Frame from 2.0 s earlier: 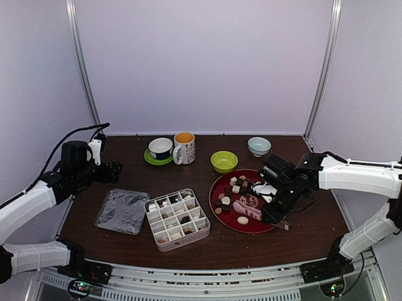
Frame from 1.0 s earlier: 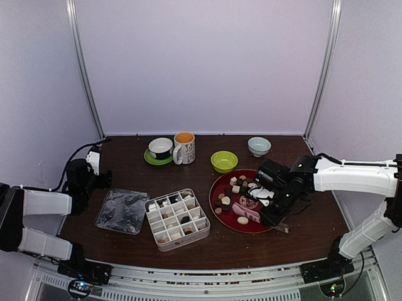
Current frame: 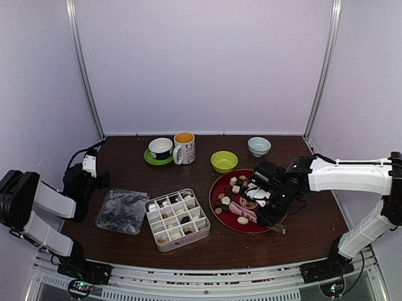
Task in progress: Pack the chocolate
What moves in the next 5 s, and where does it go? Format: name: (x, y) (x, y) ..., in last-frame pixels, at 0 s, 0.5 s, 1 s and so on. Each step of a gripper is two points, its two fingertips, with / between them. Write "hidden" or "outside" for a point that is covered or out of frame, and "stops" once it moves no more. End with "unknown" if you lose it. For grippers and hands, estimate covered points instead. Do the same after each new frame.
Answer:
pink-tipped tongs: (255, 218) (254, 218) (255, 216) (254, 217) (251, 216) (246, 215) (242, 212) (243, 204) (213, 220) (191, 228) (185, 228)
dark square chocolate: (225, 208) (225, 208) (225, 208) (225, 208) (224, 206) (222, 204) (220, 201) hidden hidden hidden hidden
robot's right gripper: (261, 225)/(264, 220) (260, 225)/(264, 221) (260, 224)/(264, 220) (260, 225)/(264, 221) (257, 225)/(262, 220) (251, 224)/(256, 218) (247, 219)/(251, 215) (249, 213)/(253, 209) (220, 228)/(222, 223) (195, 239)/(198, 234) (191, 236)/(194, 230)

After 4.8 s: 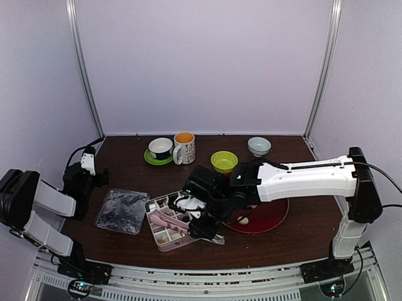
pink-tipped tongs: (185, 228) (185, 228) (183, 226) (208, 206) (233, 208) (252, 209) (246, 206) (244, 203) (244, 198) (234, 200) (204, 211)
white heart-shaped chocolate: hidden hidden hidden hidden hidden (225, 200) (225, 200) (223, 198) (219, 191) (204, 193) (173, 204)
robot's right gripper: (192, 237)/(195, 231) (191, 237)/(195, 230) (191, 234)/(195, 227) (212, 214)/(217, 207) (253, 213)/(258, 208) (257, 218)/(263, 213) (250, 214)/(255, 209) (248, 210)/(252, 207) (249, 203)/(253, 200) (239, 208)/(243, 204) (210, 216)/(213, 212)

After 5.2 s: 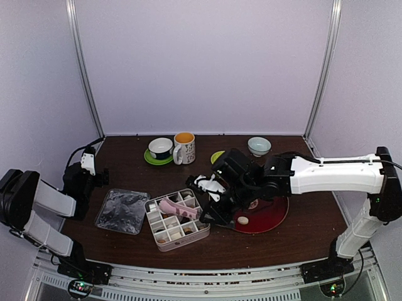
pink-tipped tongs: (193, 214) (184, 216) (181, 215) (182, 216) (183, 216) (203, 203) (223, 189) (246, 184) (251, 193) (244, 200) (241, 199)
white heart-shaped chocolate: (162, 208) (155, 209) (153, 209) (155, 213) (155, 217) stops
robot's right gripper: (200, 221)/(203, 217) (190, 223)/(193, 219) (187, 222)/(190, 218) (187, 224)/(191, 219) (187, 223)/(191, 218) (192, 206)/(197, 200) (220, 193)/(226, 189) (248, 190)/(254, 186) (254, 199)/(259, 195) (247, 205)/(253, 201) (242, 203)/(249, 200)

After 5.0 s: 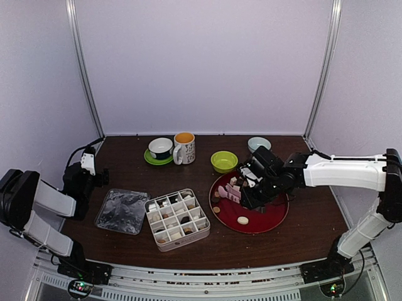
pink-tipped tongs: (241, 199) (241, 197) (241, 188) (229, 194) (195, 203) (178, 208) (177, 208) (175, 209) (174, 211) (179, 194) (199, 188)
dark chocolate piece: (224, 193) (224, 189) hidden hidden hidden hidden (151, 201) (150, 203) (151, 206) stops
robot's right gripper: (242, 203)/(249, 200) (243, 202)/(248, 200) (245, 192)/(248, 191) (235, 198)/(238, 197) (201, 207)/(203, 205) (182, 213)/(185, 210) (181, 211)/(185, 209) (177, 217)/(182, 213) (177, 218)/(183, 212) (181, 201)/(187, 195) (197, 199)/(203, 193)

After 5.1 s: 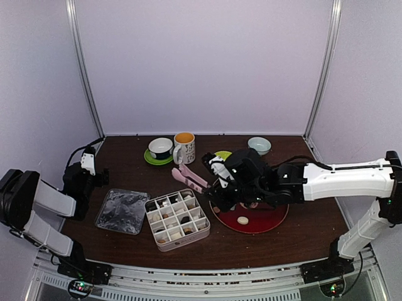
pink-tipped tongs: (202, 187) (246, 187) (261, 194) (264, 199) (264, 202) stops
metal tin lid: (123, 211) (123, 211) (123, 211) (123, 211) (123, 211) (123, 211) (123, 211) (123, 211) (123, 210) (124, 206) (121, 194)
robot's left gripper: (84, 161)/(106, 164) (84, 161)/(106, 164) (82, 161)/(103, 162) (77, 160)/(99, 160) (72, 156)/(94, 155) (73, 156)/(94, 150) (96, 186)/(115, 182) (96, 204)/(108, 202) (100, 210)/(105, 209) (102, 208)/(104, 208) (98, 198)/(98, 198)
robot's right gripper: (205, 194)/(212, 189) (248, 193)/(255, 191) (263, 201)/(270, 199) (264, 204)/(271, 203) (265, 207)/(273, 206) (261, 207)/(274, 204) (243, 197)/(256, 192) (232, 193)/(244, 189) (236, 199)/(248, 194) (238, 195)/(250, 190) (238, 195)/(249, 190)

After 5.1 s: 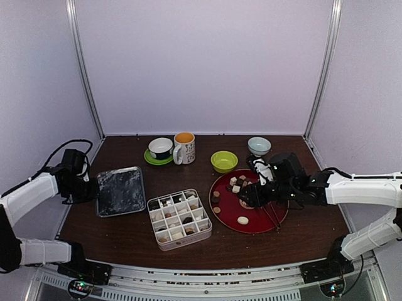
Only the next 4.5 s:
metal tin lid: (121, 192) (128, 176) (147, 177) (153, 184) (164, 194) (171, 199) (172, 202) (172, 204) (171, 205) (168, 184)
robot's left gripper: (96, 195)/(96, 195) (106, 182)/(106, 182) (126, 179)/(126, 179) (132, 182)/(132, 182) (143, 190)/(143, 190) (149, 194)/(149, 194) (151, 195)/(151, 195) (149, 194)/(151, 194) (135, 165)/(145, 167) (99, 143)/(108, 149)
robot's right gripper: (238, 195)/(249, 190) (237, 192)/(247, 186) (243, 183)/(252, 169) (236, 216)/(236, 189) (211, 216)/(207, 198) (198, 208)/(193, 196) (192, 208)/(188, 200) (190, 211)/(189, 209) (191, 213)/(190, 211) (188, 198)/(188, 194)

